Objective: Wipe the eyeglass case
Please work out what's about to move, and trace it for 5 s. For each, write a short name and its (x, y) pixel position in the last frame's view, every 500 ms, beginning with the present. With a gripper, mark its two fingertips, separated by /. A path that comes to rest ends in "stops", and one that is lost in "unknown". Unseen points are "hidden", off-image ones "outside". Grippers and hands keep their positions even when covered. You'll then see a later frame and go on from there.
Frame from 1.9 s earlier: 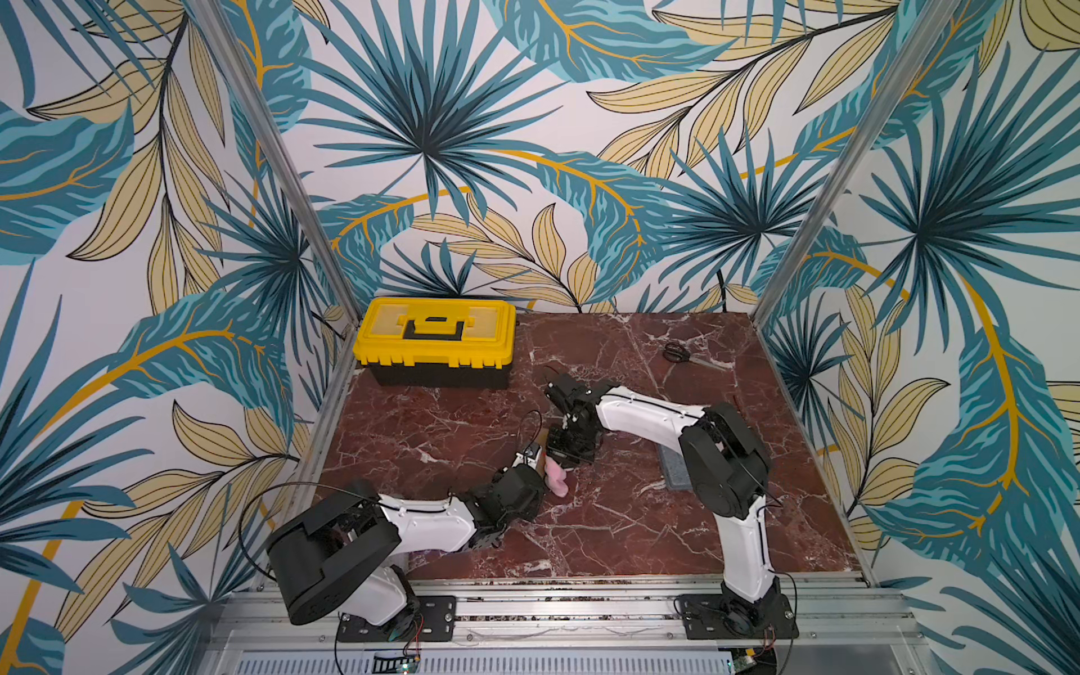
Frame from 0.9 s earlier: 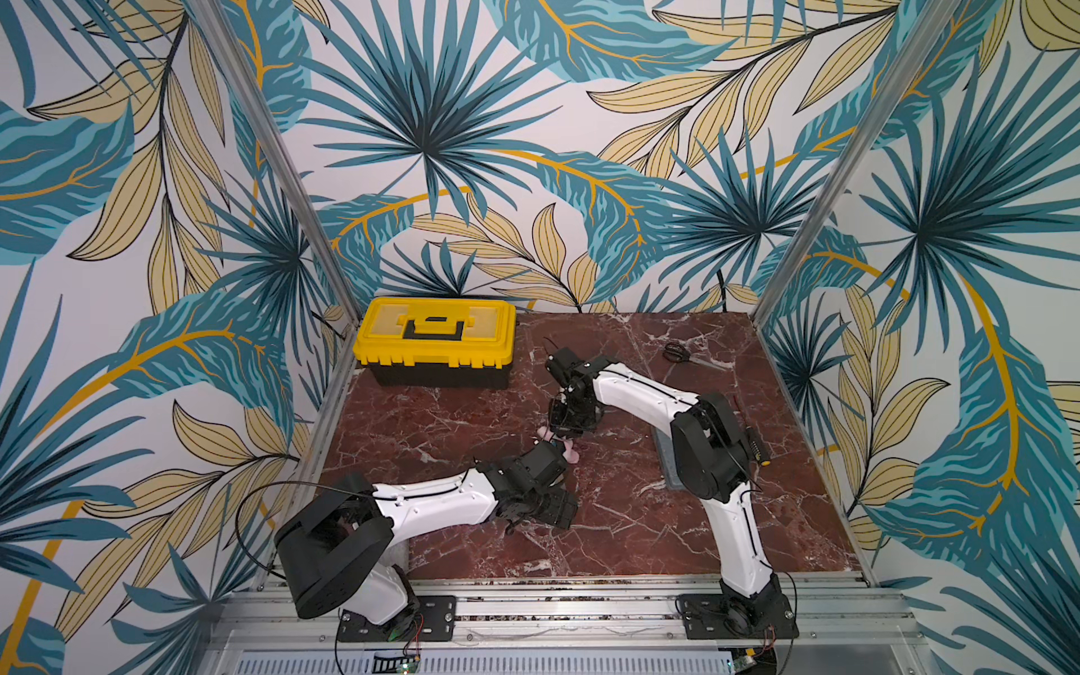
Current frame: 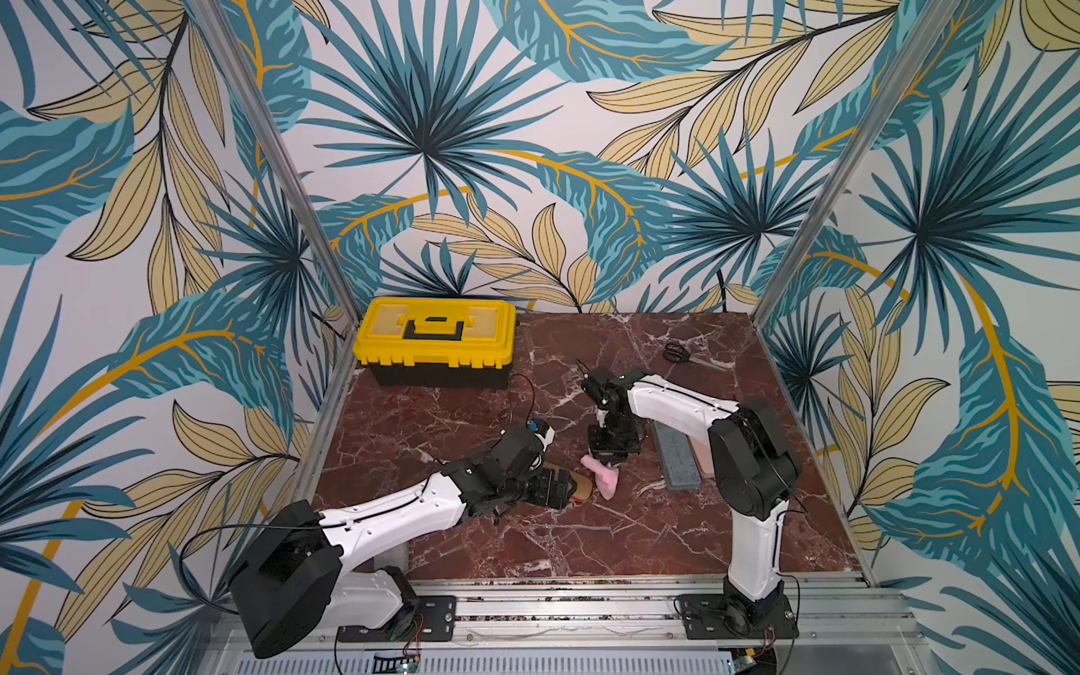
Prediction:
brown plaid eyeglass case: (560, 479) (550, 486) (548, 483) (552, 486) (545, 488) (547, 483) (539, 481) stops
pink cloth: (601, 474) (584, 506) (582, 499) (596, 488) (559, 479) (575, 462) (558, 493) (598, 484) (613, 475) (619, 485) (609, 488)
robot's left gripper: (539, 478)/(575, 486) (529, 489)/(567, 493) (518, 491)/(555, 506) (531, 494)/(561, 511) (521, 502)/(549, 517) (526, 498)/(548, 509) (521, 495)/(543, 506) (516, 496)/(539, 507) stops
robot's right gripper: (603, 464)/(606, 464) (582, 501)/(586, 501) (587, 492)/(591, 492) (600, 477)/(604, 477) (565, 470)/(568, 471) (579, 451)/(583, 451) (550, 479)/(553, 480) (612, 443)/(616, 442) (601, 462)/(625, 450) (601, 490)/(630, 472) (598, 484)/(637, 464)

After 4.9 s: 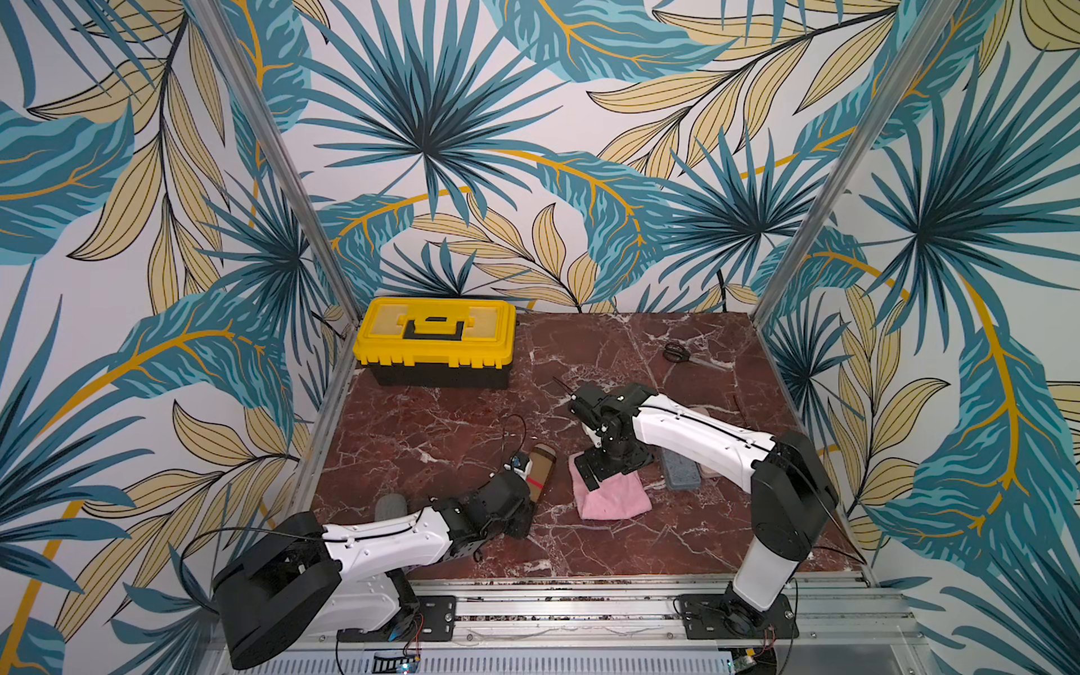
brown plaid eyeglass case: (535, 478) (537, 479) (538, 481) (543, 486) (546, 488) (547, 489) (562, 484) (562, 491) (552, 484) (532, 481) (508, 479)
pink cloth: (609, 488) (609, 489) (619, 491) (560, 483) (581, 477) (559, 478) (557, 434) (528, 459) (577, 458) (577, 451) (564, 442)
robot's left gripper: (512, 499)/(535, 509) (513, 500)/(536, 510) (515, 501)/(538, 512) (528, 504)/(548, 519) (528, 500)/(548, 515) (528, 500)/(548, 515) (534, 500)/(554, 515) (535, 503)/(555, 518) (525, 501)/(546, 513) stops
robot's right gripper: (590, 486)/(630, 467) (586, 490)/(622, 476) (615, 485)/(617, 484) (561, 475)/(563, 475) (580, 457)/(583, 457) (558, 468)/(560, 468) (554, 428)/(556, 428) (530, 478)/(532, 478) (587, 447)/(590, 447) (576, 460)/(578, 461) (549, 488)/(551, 489)

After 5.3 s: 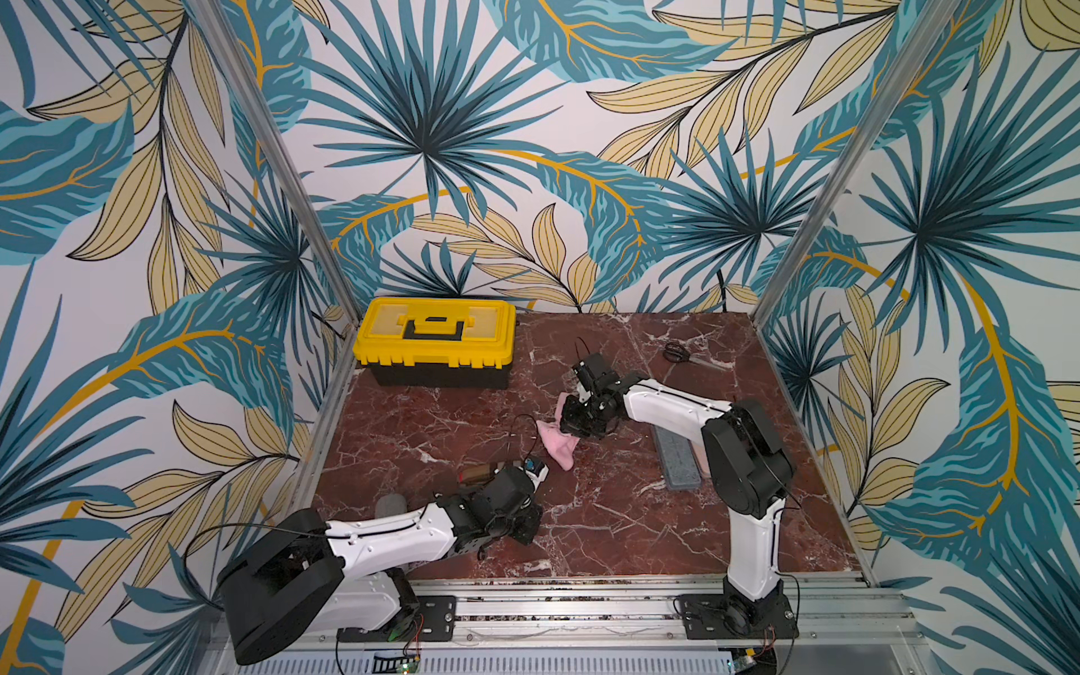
brown plaid eyeglass case: (494, 478) (499, 505) (505, 501) (505, 501) (505, 501) (506, 501) (511, 500) (563, 485) (575, 476) (572, 471) (568, 467)
pink cloth: (557, 437) (580, 454) (562, 478) (556, 500) (556, 516) (570, 505) (579, 495) (609, 481) (619, 461) (608, 461) (595, 465)
robot's left gripper: (536, 512)/(541, 514) (500, 490)/(528, 497) (474, 499)/(513, 498) (478, 509)/(517, 503) (475, 513)/(513, 509) (480, 516)/(509, 516) (487, 513)/(513, 515) (547, 496)/(572, 499) (569, 491)/(586, 488) (569, 490)/(583, 484) (565, 482)/(578, 476)
robot's right gripper: (561, 430)/(563, 431) (583, 448)/(586, 449) (563, 471)/(565, 471) (545, 497)/(547, 497) (554, 506)/(557, 506) (568, 500)/(571, 500) (578, 489)/(580, 489) (607, 474)/(609, 474) (622, 452)/(625, 452) (590, 476)/(592, 476) (580, 472)/(582, 473)

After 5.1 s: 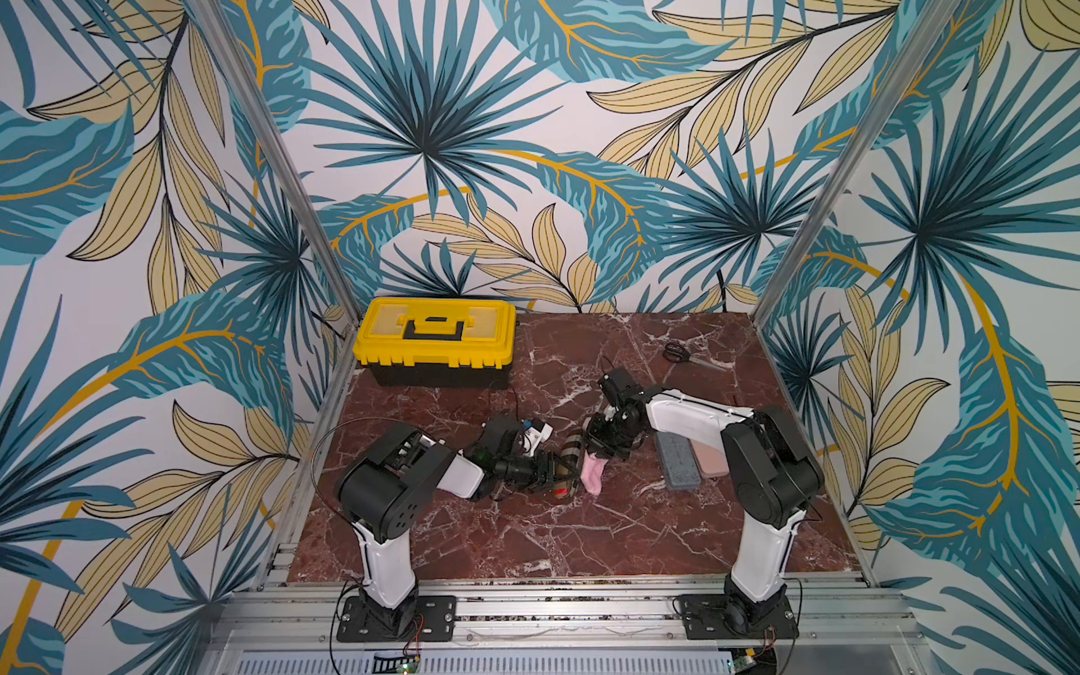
brown plaid eyeglass case: (567, 466) (564, 479) (564, 478) (567, 478) (570, 479) (576, 491) (604, 463) (626, 462) (638, 461) (643, 462) (646, 462)
pink cloth: (592, 466) (587, 474) (586, 472) (589, 471) (592, 469) (563, 391) (619, 382) (656, 390) (667, 398) (668, 399) (660, 399)
robot's left gripper: (566, 482)/(578, 476) (567, 498)/(578, 491) (566, 497)/(578, 489) (570, 502)/(581, 494) (575, 499)/(586, 492) (581, 519)/(594, 513) (600, 469)/(622, 464) (621, 479)/(646, 477) (622, 476)/(664, 471) (633, 472)/(673, 467) (578, 428)/(623, 432)
robot's right gripper: (585, 453)/(586, 454) (573, 473)/(574, 474) (571, 471)/(573, 472) (579, 494)/(581, 495) (577, 464)/(579, 465) (543, 379)/(544, 380) (631, 375)/(632, 377) (657, 388)/(659, 390) (666, 395)/(668, 397) (669, 400)/(671, 401) (670, 389)/(672, 390)

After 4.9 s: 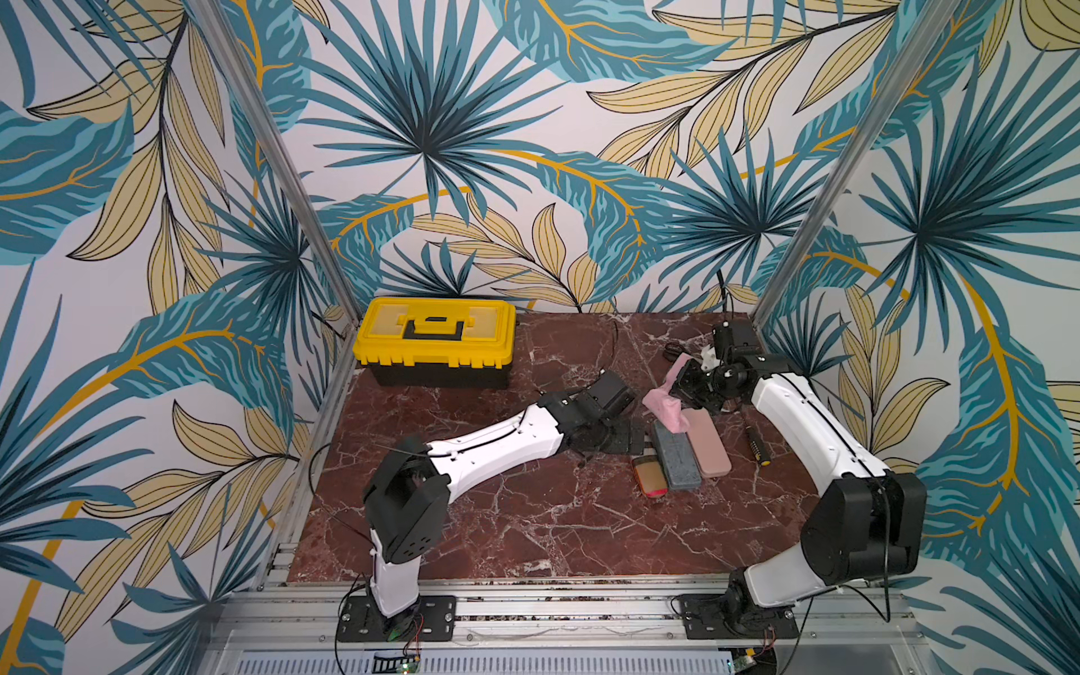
pink cloth: (668, 398) (624, 402) (584, 437) (580, 441) (578, 442) (570, 452) (570, 455) (570, 466) (568, 459) (567, 453) (564, 448)
robot's left gripper: (597, 440)/(642, 441) (523, 407)/(565, 409) (568, 434)/(596, 443) (565, 447)/(573, 449) (569, 449)/(572, 450) (553, 468)/(563, 470) (546, 460)/(568, 465) (532, 461)/(555, 465) (500, 435)/(525, 438) (488, 435)/(516, 438) (488, 433)/(516, 437)
robot's right gripper: (671, 393)/(673, 394) (624, 386)/(626, 387) (572, 427)/(574, 428) (568, 436)/(570, 437) (578, 433)/(584, 436) (585, 416)/(607, 422) (571, 431)/(596, 437) (558, 450)/(585, 454) (566, 447)/(580, 448) (571, 446)/(574, 446) (570, 433)/(572, 433)

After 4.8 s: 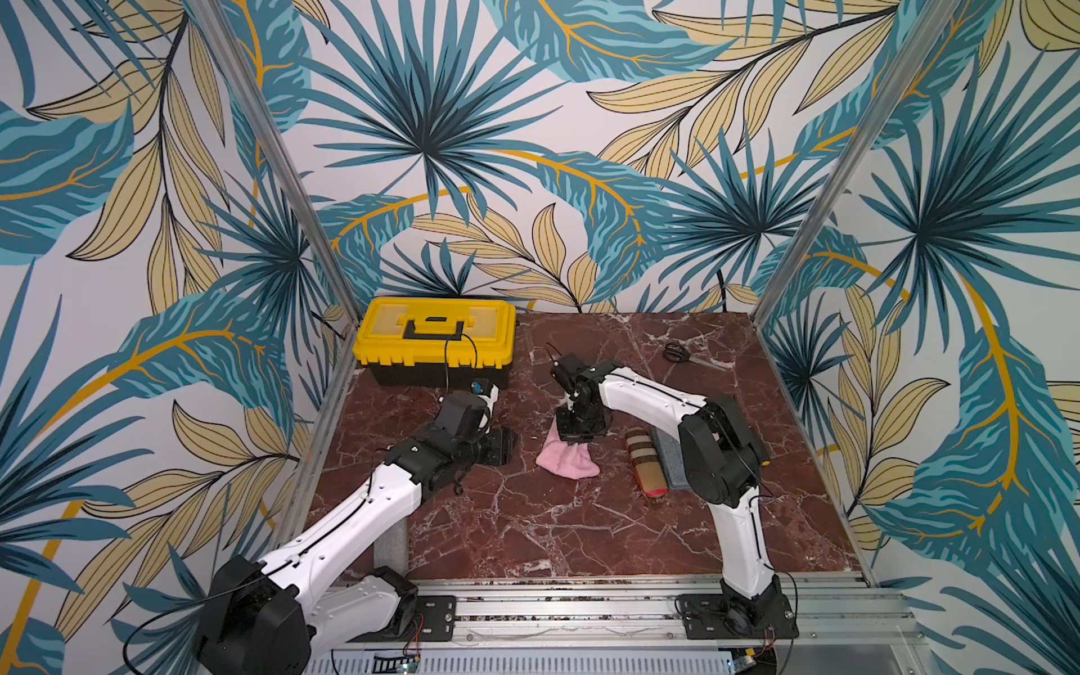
pink cloth: (567, 451) (560, 444) (559, 458) (556, 462) (554, 460) (549, 456) (547, 456) (547, 456) (547, 456) (558, 461) (578, 471)
grey fabric eyeglass case: (390, 533) (390, 533) (390, 533) (390, 533) (390, 533) (390, 534) (393, 538) (406, 536) (414, 531) (441, 511) (477, 485)
robot's left gripper: (488, 434)/(516, 437) (485, 433)/(513, 437) (414, 475)/(452, 461) (373, 510)/(415, 479) (379, 519)/(421, 492) (381, 530)/(421, 501) (386, 532)/(423, 499) (392, 526)/(430, 493) (394, 540)/(432, 509) (410, 528)/(437, 507) (452, 480)/(478, 470)

